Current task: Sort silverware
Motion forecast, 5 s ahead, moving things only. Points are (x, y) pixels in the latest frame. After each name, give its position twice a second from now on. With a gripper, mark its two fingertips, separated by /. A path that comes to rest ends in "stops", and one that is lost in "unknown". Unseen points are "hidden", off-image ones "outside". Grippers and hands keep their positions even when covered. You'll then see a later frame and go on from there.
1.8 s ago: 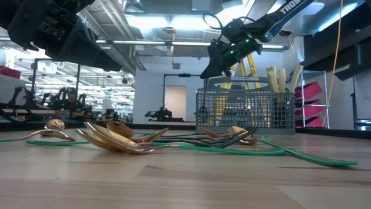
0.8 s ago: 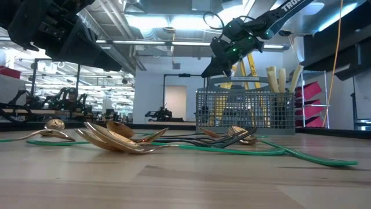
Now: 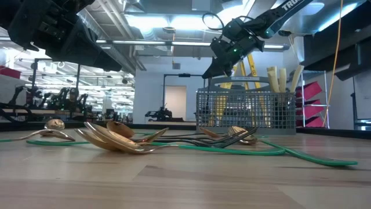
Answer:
robot's left gripper: (120, 68)/(120, 68) (120, 68)/(120, 68) (120, 68)/(120, 68) (119, 77)/(119, 77) (120, 81)/(120, 81) (126, 76)/(126, 76) (153, 80)/(154, 80) (188, 115)/(194, 119) (191, 129)/(196, 134) (191, 132)/(196, 136) (206, 139)/(212, 143)
robot's right gripper: (203, 83)/(203, 83) (203, 83)/(203, 83) (203, 86)/(204, 86) (200, 81)/(204, 83) (205, 52)/(209, 53) (213, 36)/(216, 37) (227, 39)/(228, 41) (231, 33)/(232, 35) (233, 29)/(234, 32) stops

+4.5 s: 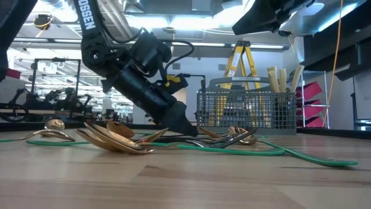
black fork: (196, 137) (199, 137) (203, 137) (206, 137) (189, 124) (180, 110) (176, 103) (169, 95) (166, 91) (171, 85) (177, 78)
black fork: (211, 138) (214, 138) (217, 138) (220, 138) (218, 138) (217, 138) (218, 137) stops
gold spoon with green handle: (231, 136) (234, 136) (238, 136) (242, 136) (232, 136) (227, 137) stops
robot's left gripper: (191, 132)/(196, 136) (206, 139)/(212, 143) (204, 145)/(208, 148) (208, 148)/(208, 148) (182, 131)/(182, 131) (175, 99)/(175, 99) (167, 99)/(167, 99) (169, 94)/(169, 94) (167, 89)/(167, 89) (166, 84)/(166, 84) (176, 76)/(176, 76)
robot's right gripper: (233, 30)/(234, 33) (234, 31)/(235, 34) (235, 33)/(236, 35) (235, 34)/(236, 37) (236, 35)/(236, 38) (231, 54)/(232, 55) (221, 63)/(222, 64) (215, 90)/(217, 89) (194, 90)/(196, 92) (180, 64)/(182, 69) (178, 56)/(179, 61)

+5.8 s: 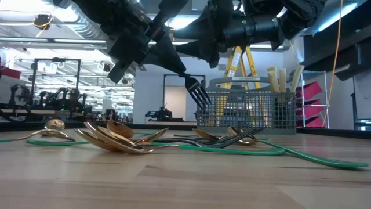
black fork: (183, 74) (183, 73) (184, 71) (185, 71) (185, 71) (180, 74) (173, 76) (180, 71) (188, 69) (195, 66) (200, 67)
robot's left gripper: (183, 70)/(183, 70) (184, 69)/(184, 69) (184, 67)/(184, 67) (184, 67)/(184, 67) (185, 66)/(185, 66) (192, 56)/(184, 66) (191, 45)/(179, 64) (169, 20)/(163, 38) (150, 65)/(148, 75) (150, 62)/(149, 69) (146, 78)/(144, 85)
robot's right gripper: (174, 37)/(176, 49) (160, 32)/(162, 46) (150, 40)/(152, 52) (151, 44)/(151, 45) (151, 43)/(151, 43) (151, 44)/(151, 44) (154, 46)/(154, 46) (168, 32)/(168, 32) (186, 29)/(186, 29) (197, 40)/(197, 40) (197, 53)/(197, 53)

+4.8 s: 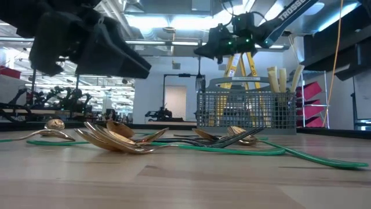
black fork: (199, 67) (201, 66) (204, 68) (206, 79) (204, 85) (204, 91) (204, 96) (206, 100) (208, 103) stops
robot's left gripper: (149, 66)/(147, 72) (146, 90)/(143, 98) (146, 89)/(144, 97) (147, 90)/(144, 97) (146, 90)/(144, 98) (146, 90)/(144, 98) (147, 90)/(144, 98) (147, 88)/(143, 99) (147, 89)/(142, 100) stops
robot's right gripper: (194, 51)/(194, 51) (198, 51)/(198, 51) (200, 49)/(200, 49) (203, 59)/(203, 59) (198, 68)/(198, 68) (197, 76)/(197, 76) (197, 76)/(197, 76) (197, 76)/(198, 78) (202, 44)/(203, 46) outside (227, 14)/(224, 18)

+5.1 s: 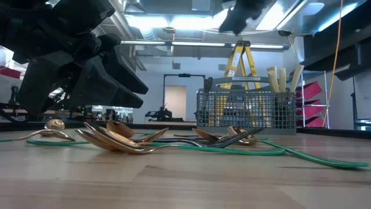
black fork: (220, 137) (220, 137) (220, 137) (220, 137) (220, 137) (220, 137) (217, 137) (207, 120) (196, 97) (192, 81) (199, 74)
gold spoon with green handle: (227, 137) (227, 137) (227, 137) (227, 137) (227, 137) (227, 137) (225, 137) (220, 137) (213, 137) (209, 137) (207, 138)
robot's left gripper: (146, 91)/(141, 102) (146, 91)/(141, 102) (146, 91)/(141, 102) (146, 91)/(141, 102) (149, 92)/(146, 103) (151, 93)/(147, 104) (149, 100)/(146, 105) stops
robot's right gripper: (223, 27)/(220, 31) (215, 93)/(213, 95) (212, 121)/(212, 123) (212, 123)/(212, 123) (213, 132)/(215, 132) (215, 138)/(216, 138) (214, 137)/(214, 137) (209, 133)/(209, 133) (190, 94)/(190, 94) (187, 75)/(187, 75) (191, 56)/(191, 56)

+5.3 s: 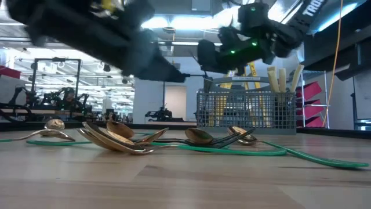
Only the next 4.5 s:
black fork: (203, 70) (206, 67) (209, 64) (211, 65) (212, 69) (210, 75) (208, 80) (209, 80) (208, 79) (207, 77)
robot's left gripper: (177, 78)/(184, 79) (192, 53)/(199, 52) (192, 59)/(199, 57) (194, 69)/(198, 67) (197, 65)/(197, 65) (198, 70)/(198, 70) (195, 72)/(195, 72) (200, 64)/(200, 64) (204, 61)/(204, 61) (206, 60)/(206, 60)
robot's right gripper: (201, 68)/(201, 68) (214, 50)/(214, 50) (205, 57)/(205, 57) (207, 60)/(207, 60) (210, 64)/(210, 64) (208, 75)/(208, 75) (206, 74)/(206, 74) stops

